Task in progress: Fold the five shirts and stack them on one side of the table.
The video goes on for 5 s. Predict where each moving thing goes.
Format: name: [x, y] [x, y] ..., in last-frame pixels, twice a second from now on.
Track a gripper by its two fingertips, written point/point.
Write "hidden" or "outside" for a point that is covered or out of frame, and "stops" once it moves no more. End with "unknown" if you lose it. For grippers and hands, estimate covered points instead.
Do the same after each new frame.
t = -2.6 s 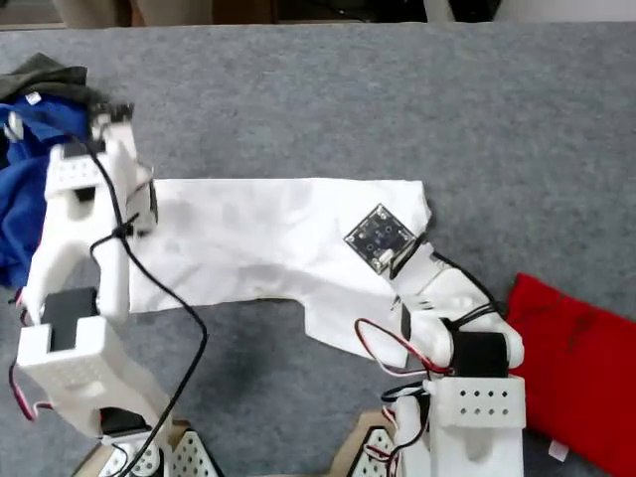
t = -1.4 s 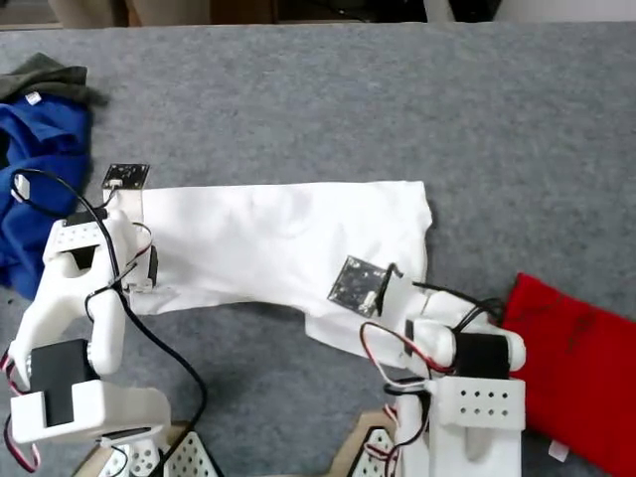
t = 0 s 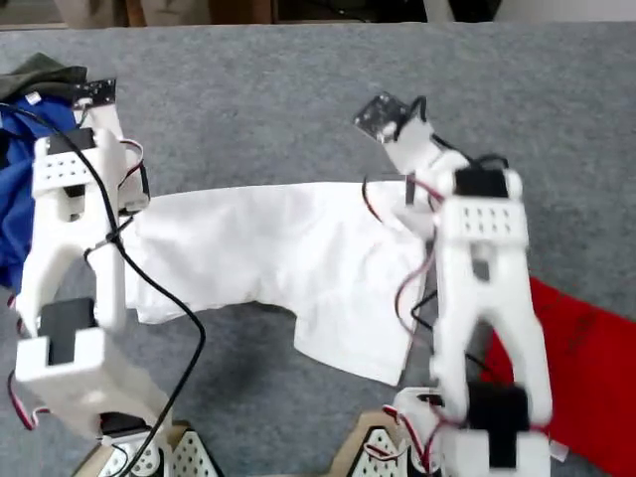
white shirt: [286, 263] [286, 261] [291, 241] [291, 241] [291, 241] [291, 241] [291, 241] [291, 241] [291, 241] [291, 241] [285, 226]
left gripper: [125, 215]/[133, 214] [133, 215]/[141, 214] [135, 190]/[143, 189] [122, 158]/[134, 157] [113, 167]/[128, 165] [109, 231]/[124, 229] [105, 258]/[119, 256] [111, 265]/[123, 264] stops
right gripper: [410, 228]/[416, 222] [391, 208]/[397, 203] [399, 198]/[406, 193] [402, 210]/[410, 203] [383, 247]/[391, 237] [340, 315]/[349, 298] [332, 346]/[342, 327] [321, 353]/[331, 335] [320, 347]/[325, 337] [327, 327]/[331, 320] [343, 260]/[348, 254]

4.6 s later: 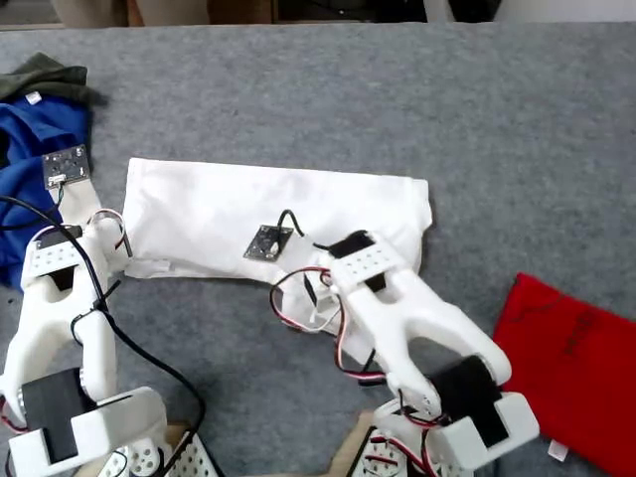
white shirt: [291, 241] [283, 222] [278, 215] [276, 217] stops
left gripper: [112, 266]/[123, 265] [112, 266]/[123, 265] [113, 266]/[124, 265] [115, 266]/[126, 265] [115, 266]/[126, 265] [106, 248]/[128, 242] [96, 222]/[136, 210] [115, 213]/[153, 203] [125, 239]/[148, 238] [115, 229]/[148, 223] [108, 222]/[147, 213]
right gripper: [329, 322]/[333, 315] [346, 245]/[352, 239] [342, 208]/[349, 203] [328, 204]/[341, 197] [329, 213]/[343, 204] [351, 208]/[364, 197] [384, 188]/[396, 178] [388, 188]/[399, 179] [386, 194]/[396, 186] stops

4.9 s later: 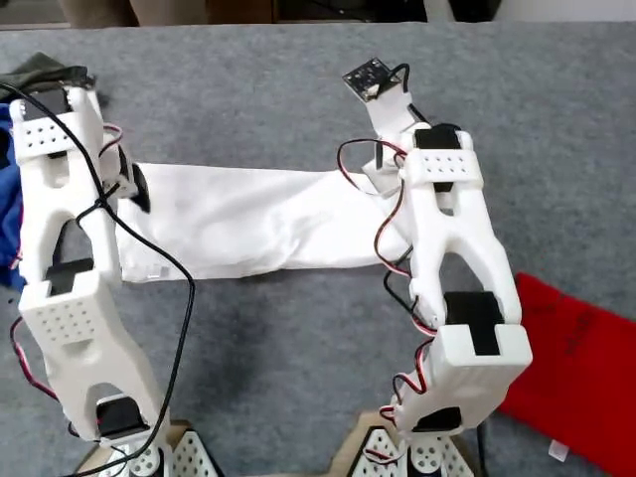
white shirt: [273, 221] [273, 221] [273, 221] [273, 221] [303, 216] [333, 212] [345, 210] stops
left gripper: [107, 221]/[148, 211] [108, 227]/[145, 221] [114, 230]/[144, 228] [138, 225]/[151, 224] [235, 213]/[246, 213] [333, 201]/[342, 202] [376, 201]/[390, 201] [271, 154]/[290, 154] [178, 155]/[194, 154] [173, 198]/[187, 197] [184, 220]/[197, 219]
right gripper: [386, 195]/[396, 187] [386, 195]/[396, 187] [396, 192]/[406, 184] [449, 177]/[460, 170] [504, 180]/[514, 174] [558, 184]/[569, 178] [580, 185]/[590, 180] [495, 177]/[506, 170] [367, 173]/[377, 165] [323, 183]/[332, 175] [344, 202]/[353, 195]

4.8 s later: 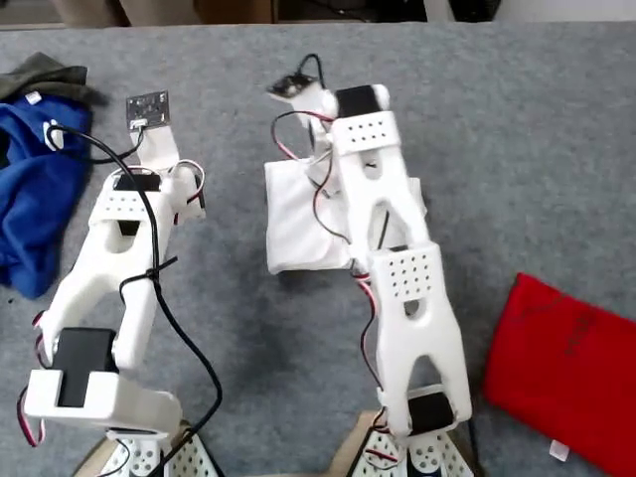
white shirt: [345, 210] [346, 210] [347, 211] [347, 211] [349, 212] [353, 214] [357, 212] [366, 209] stops
left gripper: [183, 219]/[196, 218] [185, 222]/[198, 221] [187, 225]/[200, 224] [187, 225]/[200, 224] [188, 221]/[201, 220] [221, 213]/[234, 212] [271, 207]/[283, 206] [280, 199]/[292, 198] [284, 180]/[296, 179] [297, 175]/[310, 175] [300, 174]/[313, 174]
right gripper: [327, 193]/[336, 186] [370, 215]/[378, 208] [414, 234]/[422, 227] [385, 236]/[393, 229] [375, 236]/[384, 229] [389, 213]/[399, 205] [397, 183]/[407, 176] [403, 185]/[413, 178] [402, 172]/[413, 165] [411, 205]/[425, 199] [422, 221]/[437, 213]

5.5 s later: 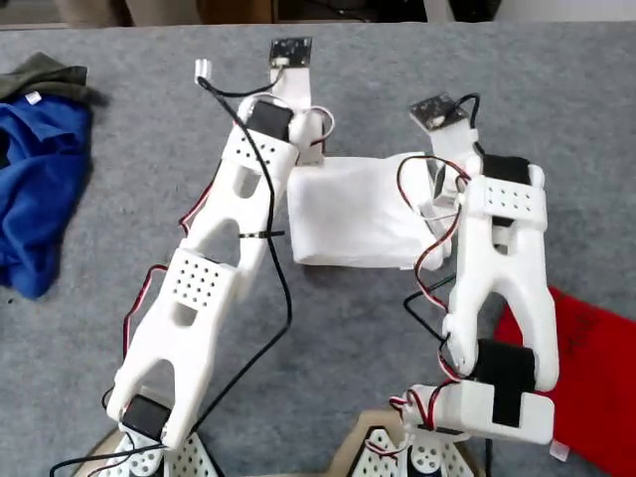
white shirt: [369, 211] [369, 210] [368, 210] [367, 210] [367, 210] [367, 210] [367, 211] [378, 207] [393, 202] [407, 197] [480, 243]
left gripper: [301, 167]/[315, 167] [299, 169]/[313, 169] [292, 173]/[304, 173] [288, 178]/[300, 178] [283, 177]/[297, 176] [284, 176]/[299, 174] [287, 179]/[304, 176] [300, 176]/[314, 173] [314, 170]/[326, 169] [328, 165]/[338, 164] [400, 205]/[408, 206]
right gripper: [437, 225]/[450, 215] [429, 198]/[441, 190] [419, 185]/[430, 178] [425, 174]/[436, 167] [426, 205]/[443, 198] [420, 234]/[443, 226] [415, 246]/[440, 237] [428, 243]/[449, 236] [446, 237]/[462, 232] [464, 231]/[474, 227] [532, 288]/[542, 288]

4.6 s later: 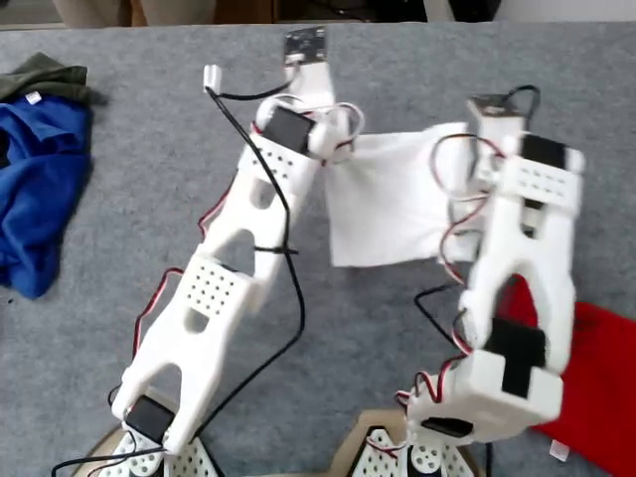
white shirt: [410, 196] [494, 258] [564, 334] [594, 368] stops
left gripper: [331, 164]/[340, 163] [414, 219]/[423, 220] [489, 287]/[497, 289] [517, 313]/[530, 316] [494, 286]/[512, 290] [402, 206]/[420, 209] [220, 134]/[238, 132] [84, 121]/[100, 115] outside outside outside
right gripper: [467, 230]/[477, 227] [544, 306]/[553, 307] [603, 400]/[609, 404] [626, 439]/[633, 447] [626, 441]/[634, 451] [596, 392]/[608, 396] [489, 301]/[505, 294] [381, 253]/[397, 242] [356, 220]/[372, 209] [344, 229]/[359, 217] [347, 234]/[362, 222]

